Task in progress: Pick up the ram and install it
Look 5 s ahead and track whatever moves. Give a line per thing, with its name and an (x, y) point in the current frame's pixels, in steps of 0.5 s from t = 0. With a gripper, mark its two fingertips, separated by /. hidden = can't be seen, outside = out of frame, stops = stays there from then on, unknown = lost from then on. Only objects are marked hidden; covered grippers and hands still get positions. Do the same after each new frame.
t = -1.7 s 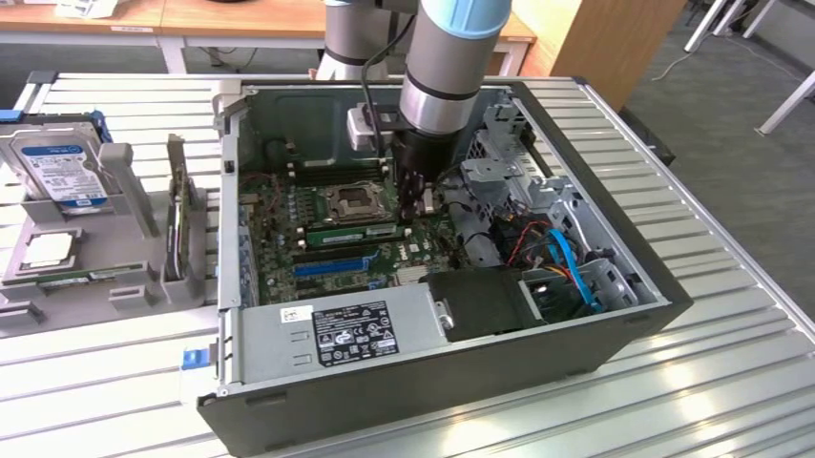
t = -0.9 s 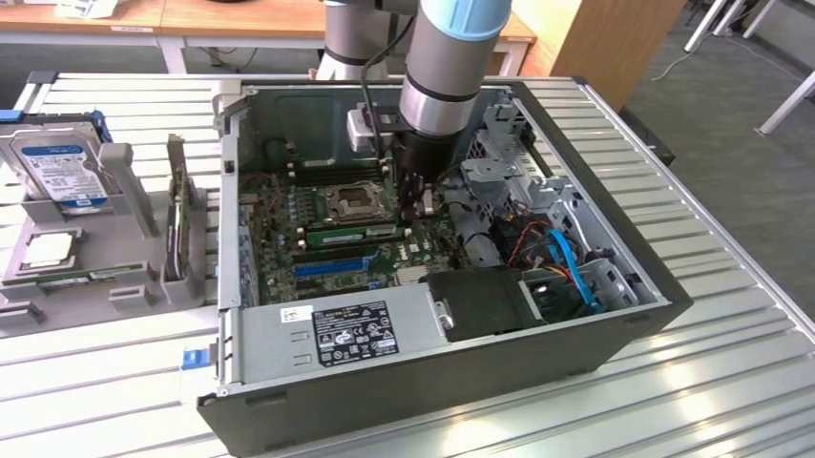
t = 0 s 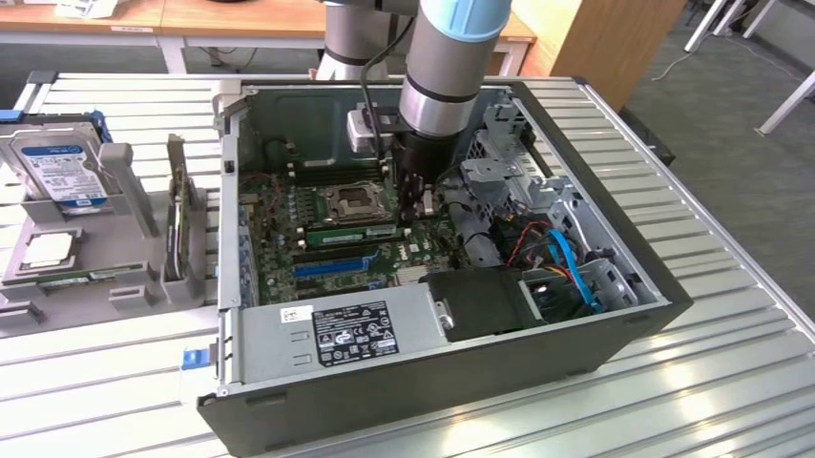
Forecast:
gripper: (406, 226)/(409, 221) (406, 227)/(409, 222) (406, 228)/(409, 223) (406, 228)/(409, 223) (406, 228)/(409, 223) (406, 226)/(409, 221) (406, 220)/(409, 215) (408, 214)/(411, 209) (409, 209)/(412, 204) stops

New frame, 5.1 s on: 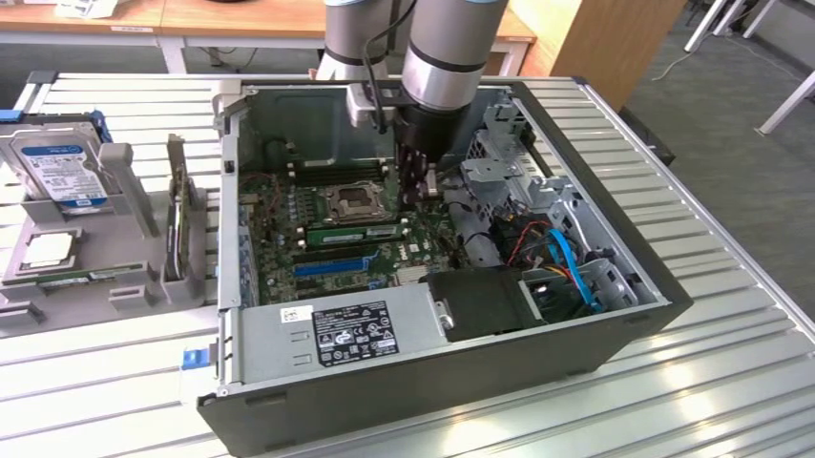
gripper: (407, 207)/(410, 202) (394, 211)/(397, 206) (377, 215)/(379, 210) (362, 217)/(364, 212) (349, 218)/(352, 212) (339, 218)/(341, 213) (332, 219)/(334, 214) stops

